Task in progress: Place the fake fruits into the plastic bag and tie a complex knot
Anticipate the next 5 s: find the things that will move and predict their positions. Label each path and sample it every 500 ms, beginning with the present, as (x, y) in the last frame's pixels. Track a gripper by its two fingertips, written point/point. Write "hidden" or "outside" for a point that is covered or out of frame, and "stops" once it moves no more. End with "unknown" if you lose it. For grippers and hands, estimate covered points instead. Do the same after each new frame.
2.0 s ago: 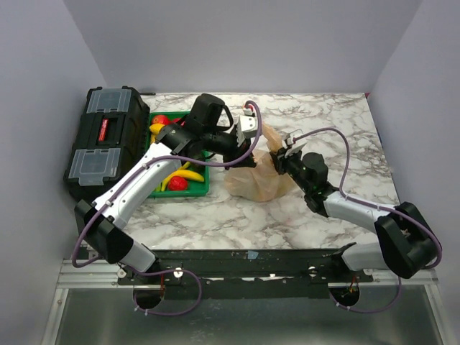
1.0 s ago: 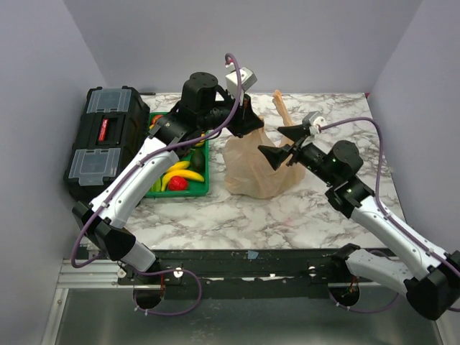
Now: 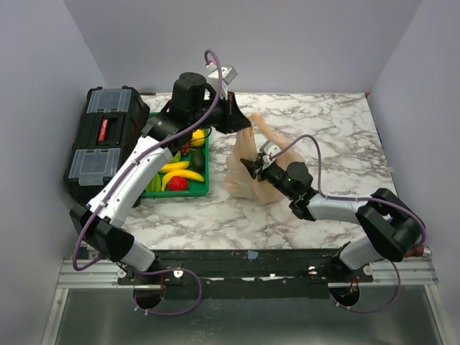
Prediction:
translucent orange plastic bag: (259, 168) (258, 174) (259, 171) (259, 171) (260, 174) (260, 173) (262, 173) (262, 173) (262, 176) (262, 179) (262, 183)
robot's left gripper: (249, 121)/(250, 122) (234, 122)/(234, 122) (221, 121)/(221, 121) (235, 123)/(235, 124) (238, 119)/(248, 129) (220, 147)/(240, 164) (238, 140)/(259, 156) (248, 142)/(265, 153) (253, 159)/(253, 160) (254, 164)/(254, 164) (252, 170)/(253, 171)
robot's right gripper: (241, 158)/(245, 153) (247, 164)/(247, 164) (242, 167)/(250, 154) (229, 144)/(242, 124) (232, 137)/(232, 136) (235, 134)/(235, 134) (237, 136)/(237, 136) (238, 137)/(238, 137) (242, 147)/(242, 147) (245, 145)/(245, 145) (248, 141)/(248, 141)

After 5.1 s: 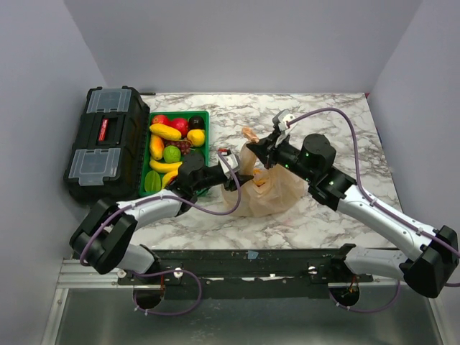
robot's left gripper: (249, 164)/(254, 175) (241, 146)/(252, 160) (248, 144)/(254, 152) (251, 145)/(263, 163) (254, 152)/(254, 152) (252, 154)/(252, 154) (254, 160)/(254, 161) (260, 159)/(261, 159) (261, 160)/(261, 160) (264, 156)/(264, 156) (266, 158)/(266, 158)
robot's right gripper: (248, 142)/(248, 142) (248, 141)/(248, 140) (247, 140)/(247, 140) (246, 138)/(247, 138) (242, 147)/(254, 136) (273, 147)/(291, 127) (269, 163)/(278, 142) (262, 162)/(264, 151) (275, 165)/(279, 147) (269, 166)/(271, 148) (267, 165)/(267, 150)

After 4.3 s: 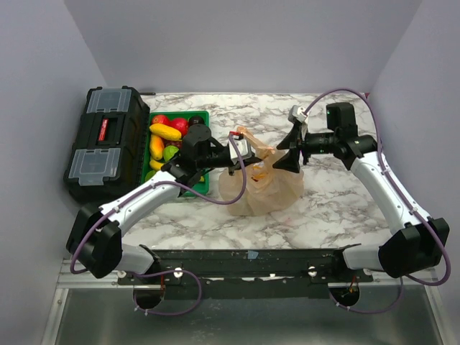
robot's left gripper: (262, 159)/(262, 159) (265, 159)/(265, 160) (267, 157)/(267, 157) (252, 150)/(253, 166) (231, 116)/(235, 134) (240, 121)/(242, 136) (241, 138)/(241, 139) (256, 182)/(256, 182) (262, 154)/(262, 154) (264, 166)/(265, 166) (268, 171)/(268, 172)
robot's right gripper: (273, 165)/(276, 148) (267, 165)/(269, 149) (265, 160)/(266, 153) (266, 157)/(266, 157) (266, 158)/(266, 158) (266, 159)/(266, 159) (265, 155)/(265, 155) (263, 147)/(263, 147) (263, 158)/(263, 158) (238, 170)/(244, 159) (285, 149)/(292, 143)

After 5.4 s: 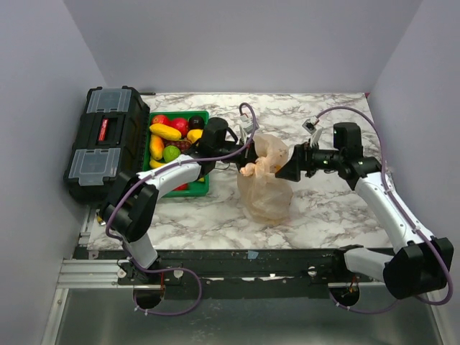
robot's left gripper: (269, 172)/(269, 172) (274, 176)/(274, 176) (273, 177)/(273, 177) (273, 177)/(273, 177) (273, 177)/(273, 177) (270, 174)/(271, 175) (221, 141)/(231, 157) (234, 157)/(235, 183) (246, 166)/(246, 170) (220, 172)/(221, 172) (220, 172)/(220, 173)
robot's right gripper: (275, 174)/(286, 167) (255, 166)/(264, 162) (260, 172)/(269, 163) (273, 171)/(277, 166) (270, 173)/(273, 167) (270, 171)/(270, 171) (273, 169)/(273, 169) (274, 170)/(274, 170) (275, 169)/(275, 169) (296, 181)/(296, 181) (295, 186)/(298, 179)

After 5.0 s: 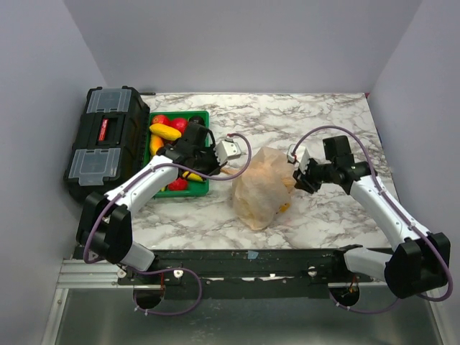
translucent orange plastic bag: (263, 187) (263, 186) (264, 180) (270, 167) (267, 173) (265, 170) (267, 171) (267, 170) (267, 166) (267, 161) (267, 161)
robot's left gripper: (220, 172)/(220, 173) (224, 169)/(224, 169) (222, 165)/(222, 166) (215, 152)/(215, 152) (214, 163)/(214, 164) (217, 148)/(217, 148) (221, 154)/(221, 154) (214, 158)/(214, 158) (214, 148)/(214, 148) (213, 149)/(219, 153) (195, 105)/(213, 121)
robot's right gripper: (295, 186)/(298, 179) (291, 193)/(297, 180) (297, 180)/(297, 180) (324, 169)/(324, 169) (327, 176)/(327, 176) (325, 162)/(338, 147) (294, 187)/(299, 175) (311, 164)/(311, 164) (317, 143)/(318, 142) (308, 158)/(319, 149) (311, 109)/(331, 101)

